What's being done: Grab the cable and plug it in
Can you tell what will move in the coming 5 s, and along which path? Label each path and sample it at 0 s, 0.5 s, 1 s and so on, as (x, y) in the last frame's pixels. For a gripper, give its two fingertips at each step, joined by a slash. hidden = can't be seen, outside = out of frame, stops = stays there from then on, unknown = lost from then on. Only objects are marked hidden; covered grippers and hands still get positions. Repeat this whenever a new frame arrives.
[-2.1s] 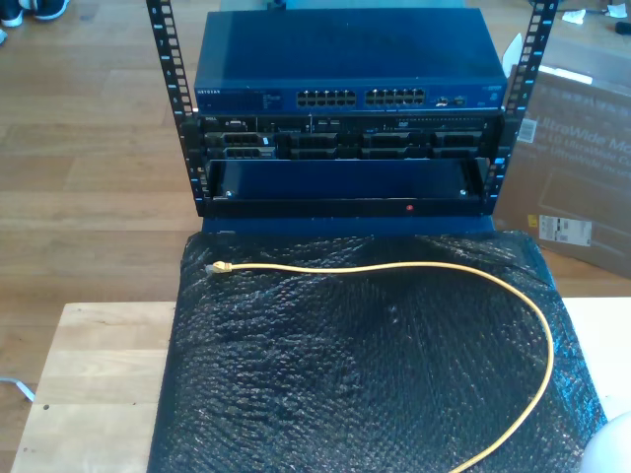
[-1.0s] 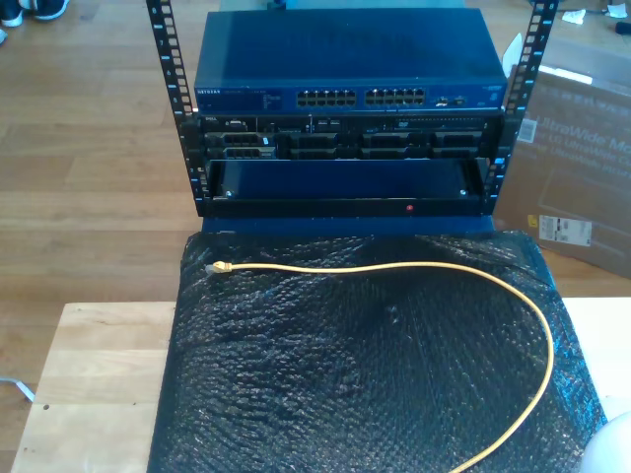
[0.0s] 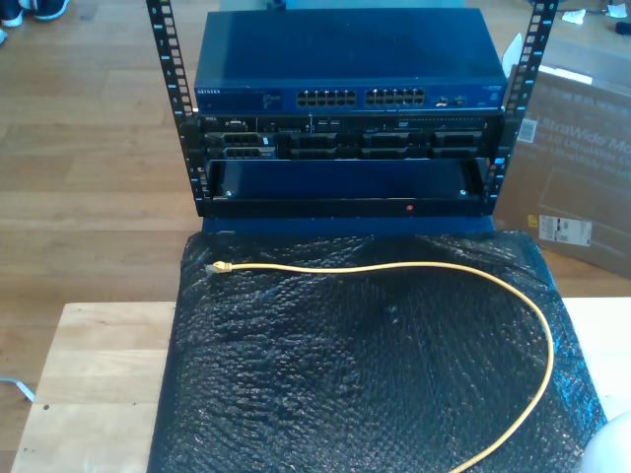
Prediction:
robot's left gripper: outside outside outside outside outside (47, 450)/outside (74, 443)/outside (76, 446)/outside stops
robot's right gripper: outside outside outside outside outside outside outside (620, 228)/(623, 172) (474, 218)/(474, 167) (338, 245)/(334, 195) (295, 269)/(292, 219)

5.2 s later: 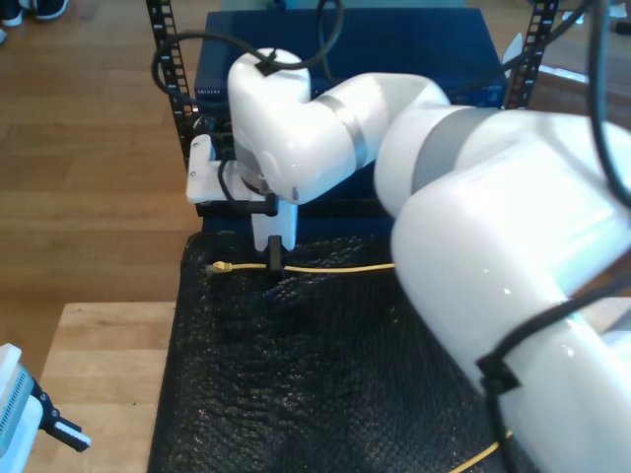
yellow ethernet cable: (434, 321) (434, 321) (434, 321) (443, 321) (464, 321) (486, 321) (503, 319) (508, 323) (505, 327) (503, 329) (501, 330)
robot's left gripper: (78, 449)/outside (80, 450)/outside (80, 452)/outside (80, 452)/outside (80, 451)/outside (81, 450)/outside (83, 429)/outside (167, 356)/(147, 424) (246, 301)/(235, 364) (292, 250)/(288, 308) (323, 253)/(317, 312)
robot's right gripper: (282, 270)/(283, 222) (239, 284)/(238, 242) (235, 277)/(235, 250) (236, 272)/(237, 258) (243, 262)/(243, 255) (306, 264)/(305, 256) (371, 280)/(369, 272) (401, 300)/(400, 291) (402, 298)/(401, 289) (396, 296)/(395, 287) (393, 296)/(392, 287)

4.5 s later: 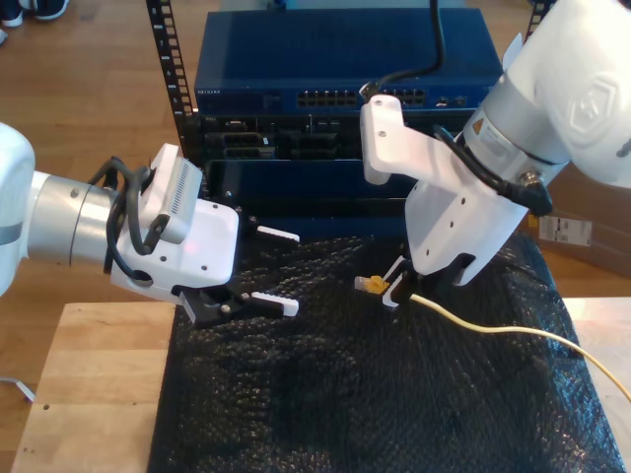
yellow ethernet cable: (503, 329) (501, 330) (499, 331) (498, 332) (496, 333) (496, 333) (496, 334) (495, 340) (487, 346) (471, 341) (463, 337)
robot's left gripper: (292, 250)/(288, 308) (323, 253)/(317, 312) (338, 262)/(334, 308) (340, 270)/(336, 311) (346, 268)/(342, 303) (347, 279)/(345, 303) (352, 290)/(351, 298) (349, 288)/(349, 295) (335, 293)/(334, 297) (303, 269)/(301, 271) (294, 258)/(291, 258)
robot's right gripper: (396, 296)/(395, 287) (393, 296)/(392, 287) (392, 296)/(392, 287) (383, 298)/(383, 289) (383, 298)/(382, 290) (383, 298)/(382, 289) (383, 301)/(382, 292) (390, 304)/(385, 272) (423, 264)/(423, 206) (443, 254)/(433, 178) (384, 248)/(370, 157)

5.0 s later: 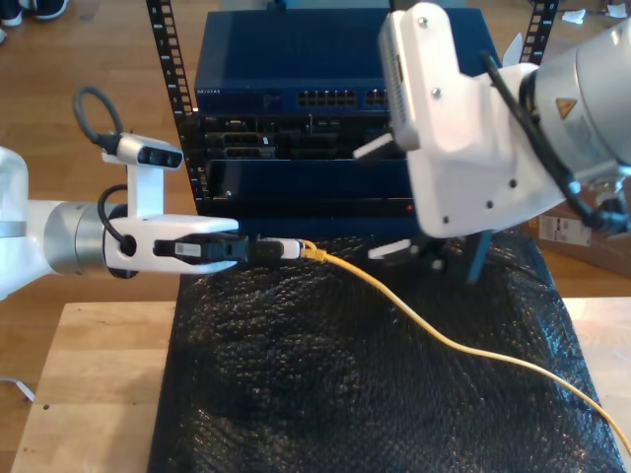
yellow ethernet cable: (463, 337) (453, 318) (442, 299) (439, 296) (436, 294) (434, 292) (440, 288) (443, 287) (441, 290) (470, 295) (531, 300)
robot's left gripper: (294, 258)/(291, 258) (286, 228)/(281, 228) (266, 194)/(258, 195) (252, 180)/(244, 181) (253, 181)/(245, 182) (254, 183)/(245, 183) (264, 186)/(256, 187) (264, 188)/(256, 188) (280, 188)/(215, 192) (247, 158)/(193, 165) (223, 153)/(192, 165)
robot's right gripper: (384, 248)/(370, 157) (344, 247)/(325, 148) (308, 238)/(286, 131) (300, 204)/(286, 118) (291, 202)/(283, 141) (290, 194)/(285, 153) (290, 191)/(285, 154) (287, 182)/(285, 166) (285, 184)/(284, 170) (288, 227)/(286, 215) (425, 243)/(424, 234)

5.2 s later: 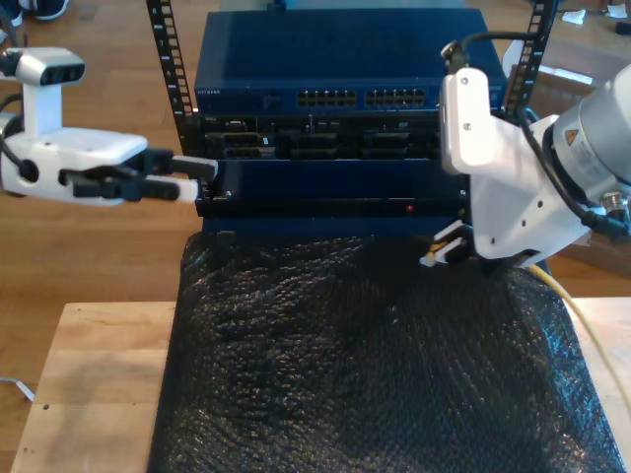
yellow ethernet cable: (547, 300) (562, 281) (554, 294) (550, 311) (548, 318) (548, 320) (544, 319) (534, 321) stops
robot's left gripper: (209, 175)/(188, 193) (152, 245)/(139, 278) (72, 280)/(47, 334) outside outside outside outside outside outside stops
robot's right gripper: (453, 255)/(453, 246) (504, 240)/(505, 232) (492, 244)/(493, 236) (480, 254)/(480, 245) (478, 260)/(478, 252) (480, 267)/(480, 259) (470, 255)/(470, 247) (442, 229)/(443, 220) (420, 211)/(420, 203) (432, 227)/(432, 218) (429, 224)/(427, 216)

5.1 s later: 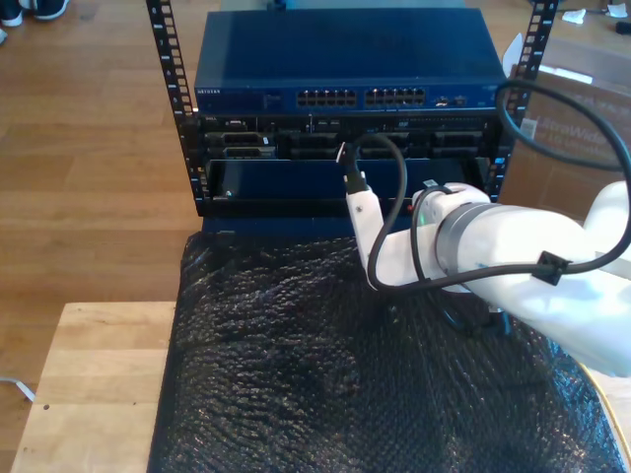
yellow ethernet cable: (538, 321) (536, 314) (534, 308) (534, 292) (537, 276) (538, 276) (538, 279) (537, 282) (535, 288) (540, 287) (547, 284)
robot's right gripper: (431, 222)/(429, 214) (420, 200)/(419, 192) (420, 213)/(418, 205) (443, 182)/(442, 174) (436, 121)/(435, 114) (430, 137)/(429, 130) (428, 140)/(427, 133) (428, 140)/(427, 132) (424, 151)/(423, 144) (426, 138)/(425, 132) (444, 123)/(445, 116)

